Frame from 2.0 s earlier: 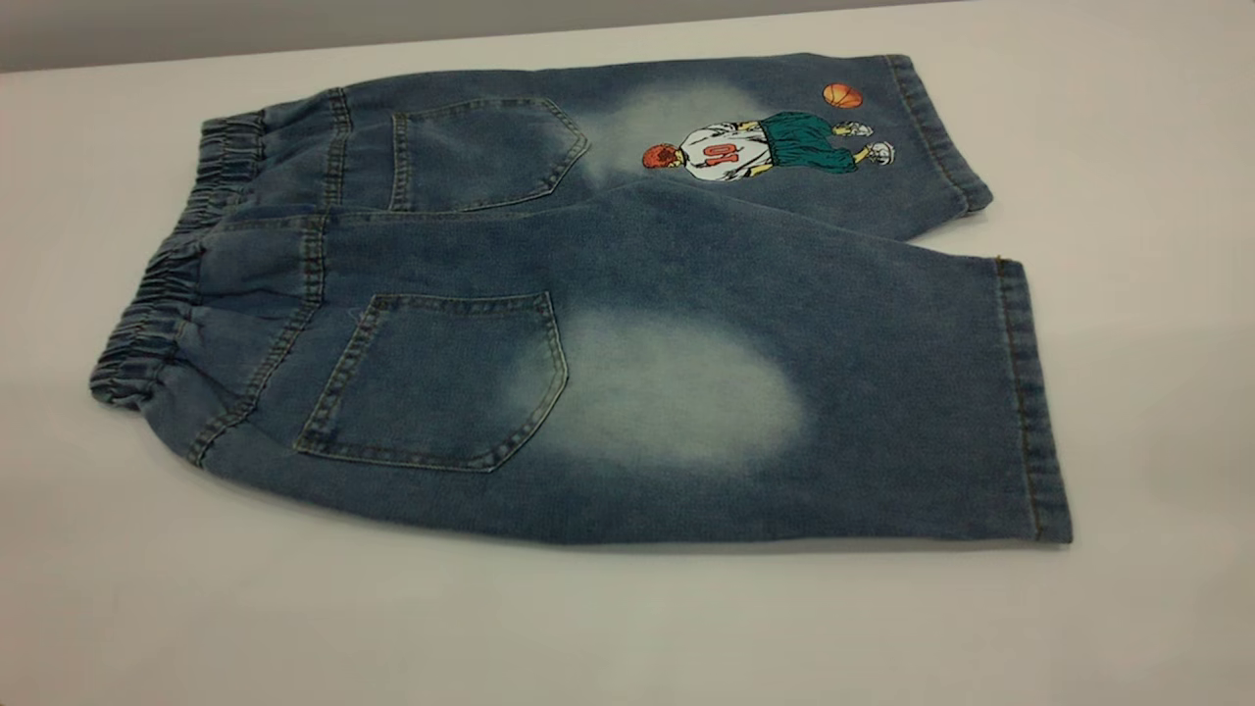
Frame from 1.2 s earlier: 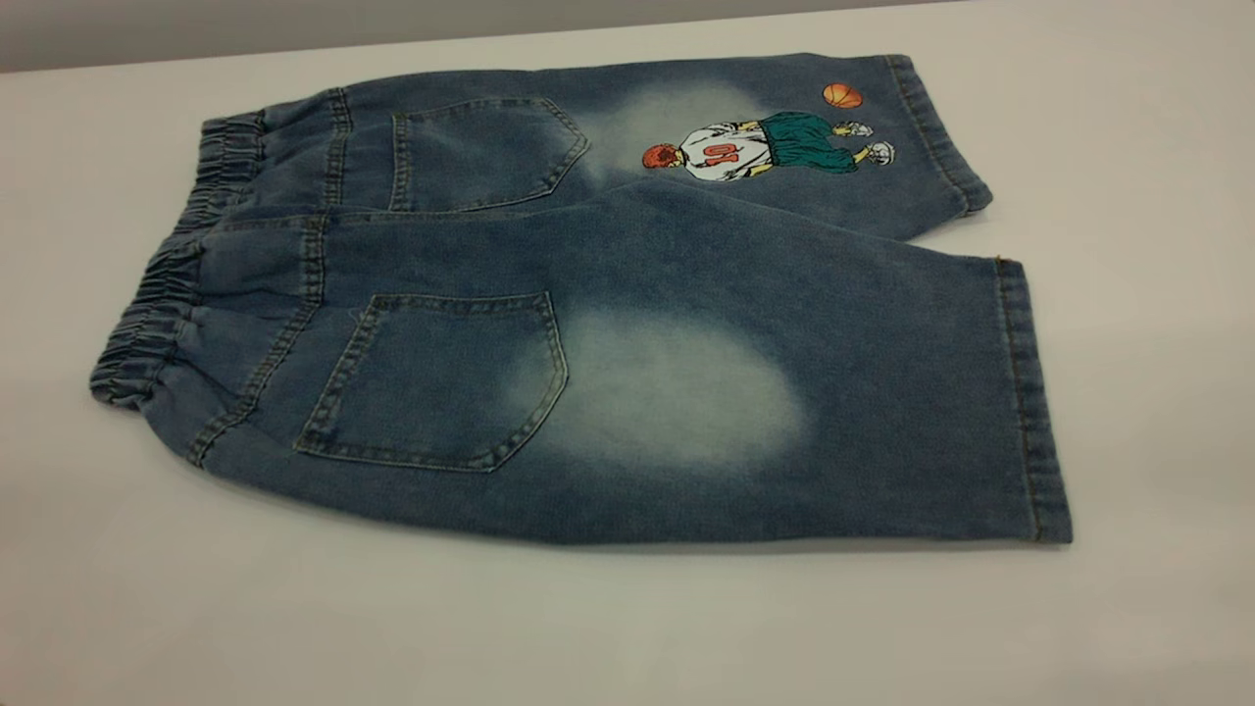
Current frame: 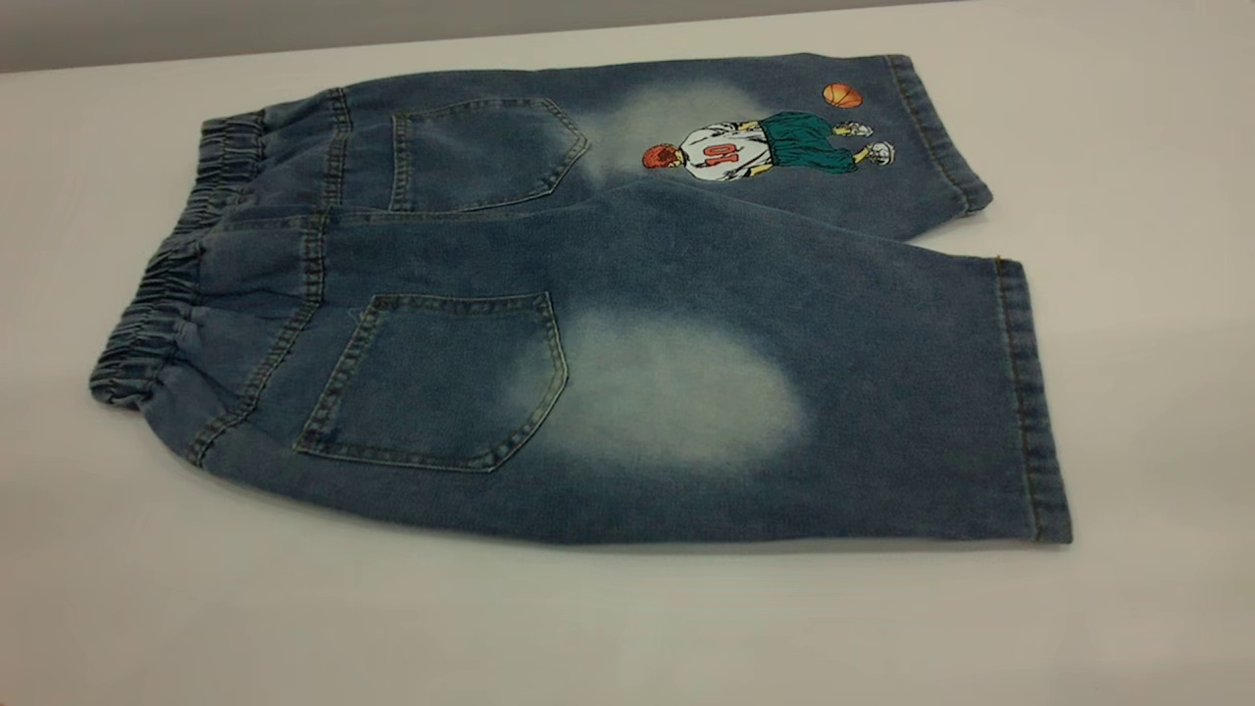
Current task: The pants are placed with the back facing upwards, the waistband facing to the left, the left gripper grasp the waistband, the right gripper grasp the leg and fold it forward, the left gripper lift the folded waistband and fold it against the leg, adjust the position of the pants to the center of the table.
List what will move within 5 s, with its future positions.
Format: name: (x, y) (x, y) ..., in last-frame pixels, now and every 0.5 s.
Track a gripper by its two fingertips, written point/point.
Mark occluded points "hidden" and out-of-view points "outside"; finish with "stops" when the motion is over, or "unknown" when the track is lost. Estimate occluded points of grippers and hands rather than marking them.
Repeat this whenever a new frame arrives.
right gripper: outside outside outside (1024, 75)/(1078, 175) (989, 369)/(1059, 438) (1033, 451)/(1108, 519) (1035, 493)/(1102, 567) (976, 475)/(1021, 567) (957, 392)/(989, 486) (954, 365)/(980, 456) (956, 361)/(977, 434)

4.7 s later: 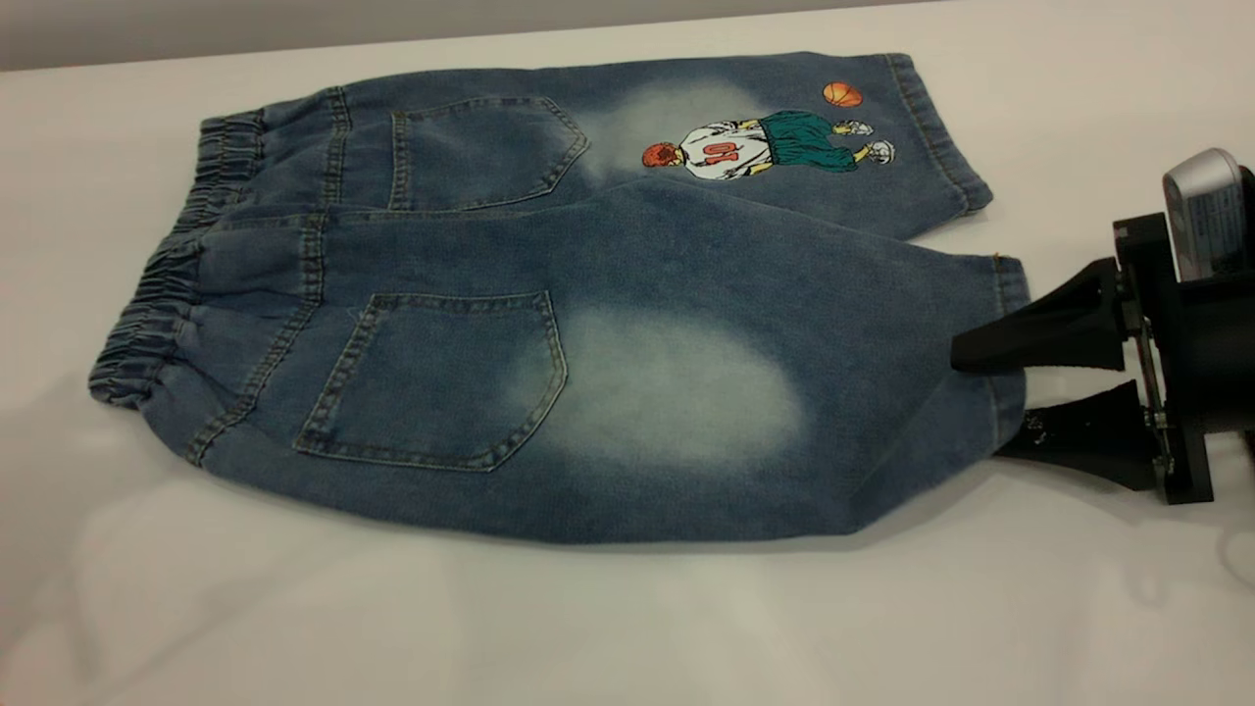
blue denim shorts: (577, 304) (575, 303) (573, 302) (573, 293) (574, 289) (575, 288) (575, 287) (575, 286) (573, 284) (566, 274) (561, 229)
left gripper: outside outside outside (39, 159)/(0, 186) (104, 275)/(15, 309) (142, 338)/(41, 367) (144, 355)/(73, 378) (140, 367)/(105, 384) (132, 370)/(124, 382) (105, 322)/(98, 333) (95, 222)/(88, 233)
right gripper: (953, 353)/(977, 443) (959, 367)/(977, 426) (964, 381)/(977, 409) (996, 325)/(1006, 345) (1011, 305)/(1019, 327) (1012, 306)/(1020, 328) (1011, 305)/(1019, 326) (1009, 303)/(1018, 325) (1008, 302)/(1018, 324) (1008, 273)/(1018, 293) (1015, 169)/(1024, 188)

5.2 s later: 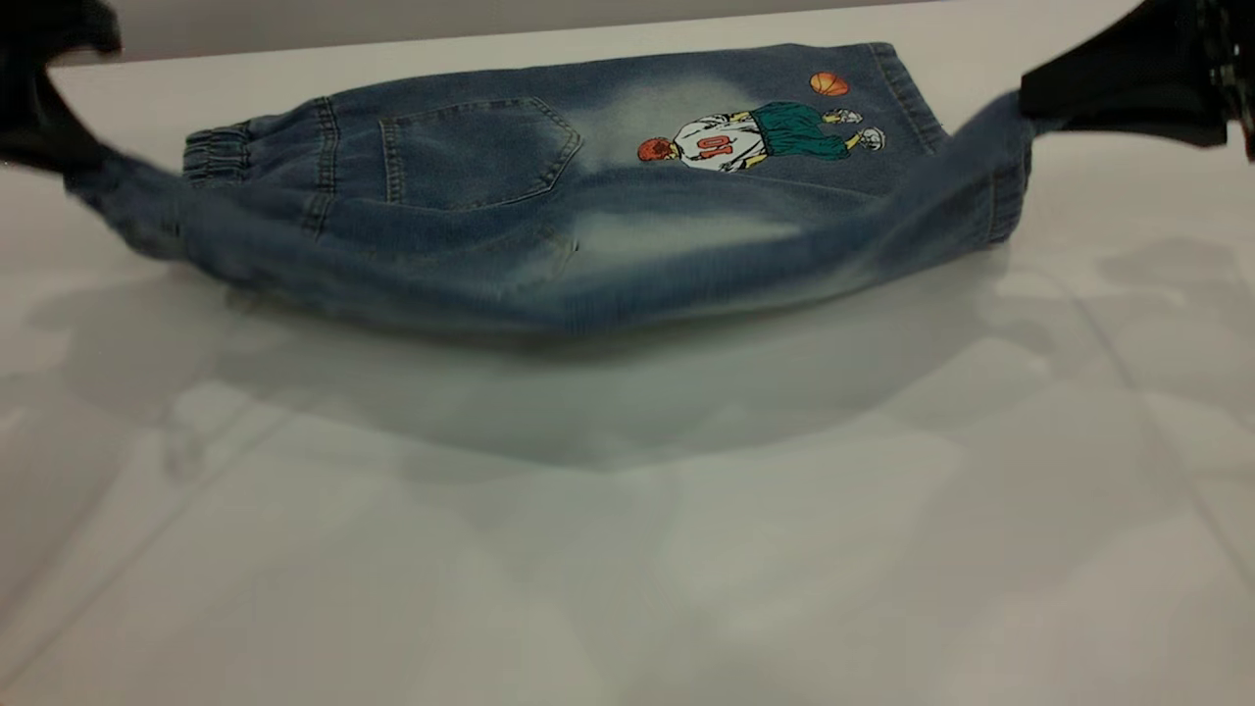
blue denim shorts: (561, 196) (580, 167) (580, 132) (578, 121) (577, 121) (575, 125) (573, 131) (571, 136) (577, 137) (585, 137) (592, 136)
left gripper: (102, 157)/(94, 169) (169, 105)/(159, 116) (206, 52)/(197, 64) (239, 51)/(230, 62) (249, 43)/(236, 55) (231, 53)/(199, 67) (207, 72)/(151, 88) (183, 91)/(104, 110) (212, 113)/(128, 133) (261, 137)/(180, 158) (293, 144)/(223, 163)
right gripper: (1022, 94)/(1029, 114) (1025, 29)/(1033, 47) (952, 14)/(958, 27) (938, 25)/(945, 40) (974, 34)/(989, 52) outside outside outside outside outside outside

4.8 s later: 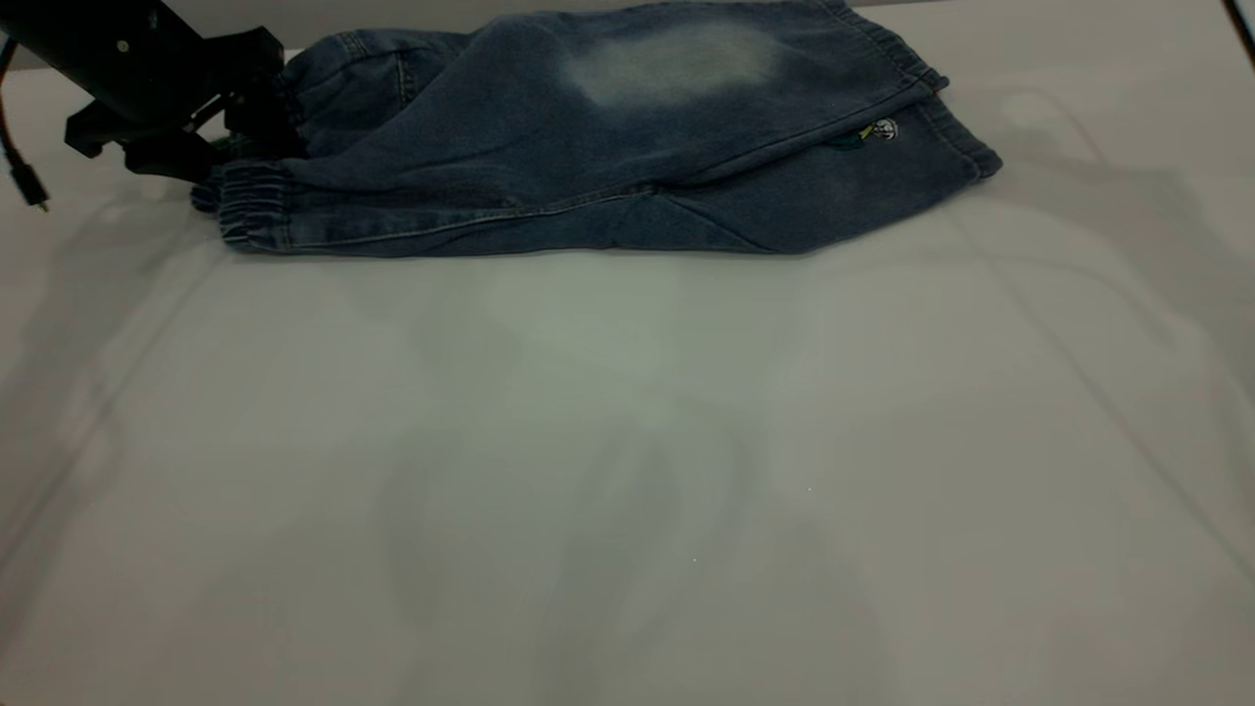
blue denim shorts: (590, 137) (596, 133) (602, 129) (606, 149) (614, 177) (644, 170) (676, 175) (685, 176) (686, 176) (701, 183) (718, 193)
left gripper: (294, 153)/(216, 175) (292, 124)/(238, 139) (289, 94)/(260, 104) outside outside outside outside outside outside outside outside
right gripper: outside outside (775, 133)/(851, 126) (730, 148)/(807, 138) (687, 161)/(763, 143) (813, 142)/(886, 103) (823, 193)/(897, 156) (812, 191)/(888, 154) outside outside outside

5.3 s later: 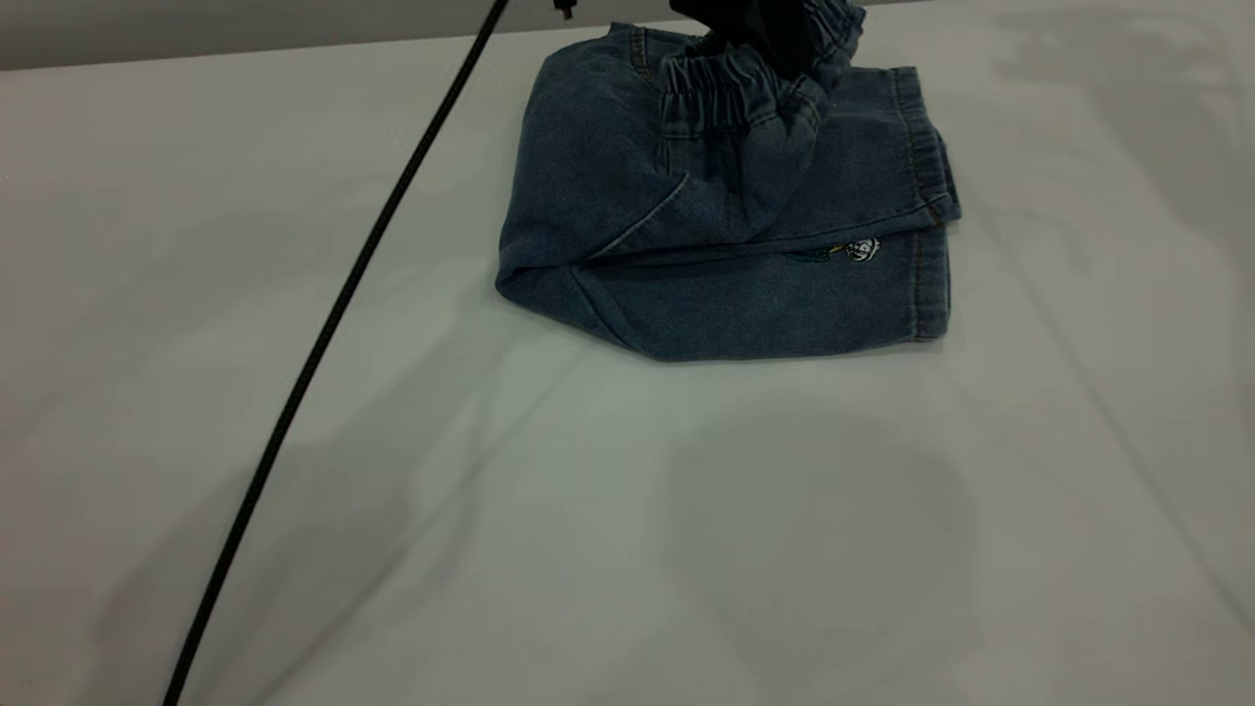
blue denim shorts: (724, 198) (727, 202) (728, 202) (709, 211) (690, 220) (671, 229) stops
left gripper: (800, 71)/(784, 71) outside (733, 98)/(657, 73) (722, 91)/(648, 62) (711, 84)/(639, 52) (700, 77)/(630, 42) outside outside outside outside outside

